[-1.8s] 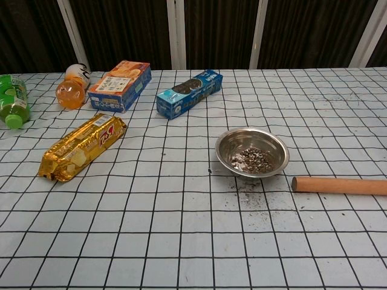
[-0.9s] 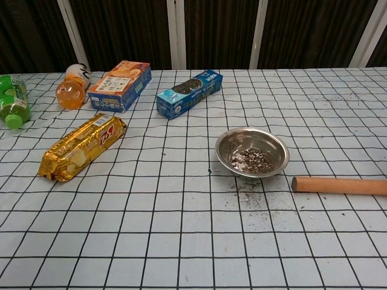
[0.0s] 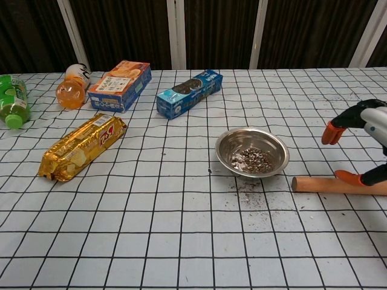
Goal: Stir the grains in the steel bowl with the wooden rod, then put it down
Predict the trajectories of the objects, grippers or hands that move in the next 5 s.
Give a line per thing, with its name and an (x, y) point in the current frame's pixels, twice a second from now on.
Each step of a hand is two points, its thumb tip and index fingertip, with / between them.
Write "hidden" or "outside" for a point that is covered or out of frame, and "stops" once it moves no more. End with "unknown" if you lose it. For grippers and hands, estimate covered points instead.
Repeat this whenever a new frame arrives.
wooden rod: (360, 187) (360, 187) (360, 187) (361, 189) (366, 192) (370, 192) (370, 182) (370, 152) (362, 103) (327, 70) (289, 58)
right robot hand: (335, 173)/(323, 143) (322, 189)/(315, 165) (317, 195)/(310, 173) (313, 197)/(309, 178) (316, 197)/(314, 181) (321, 195)/(319, 180) (324, 181)/(323, 165) (332, 133)/(333, 114) (341, 61)/(349, 40) (317, 20)/(327, 11) (287, 0)/(298, 0)

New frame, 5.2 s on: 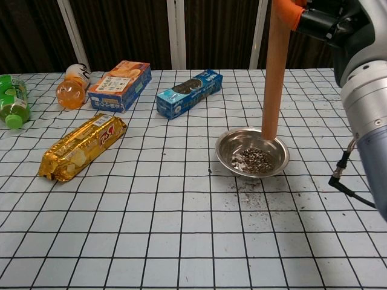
wooden rod: (278, 63) (257, 69) (254, 92) (253, 98) (256, 86) (261, 83) (261, 95) (265, 77) (315, 42) (371, 67) (386, 126)
right robot hand: (276, 0)/(288, 0) (259, 7)/(273, 0) (255, 42)/(268, 34) (252, 51)/(266, 42) (254, 38)/(268, 27) (259, 33)/(273, 24) (259, 48)/(273, 38) (265, 23)/(280, 13) outside (385, 66)/(386, 45) (380, 116)/(378, 97)

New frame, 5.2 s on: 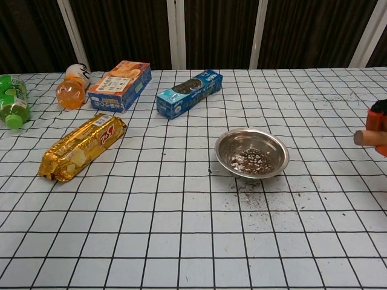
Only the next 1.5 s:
wooden rod: (386, 145) (386, 163) (386, 171) (386, 169)
right robot hand: (376, 149)/(371, 131) (373, 172)/(365, 156) (375, 180)/(355, 155) (379, 176)/(344, 137)

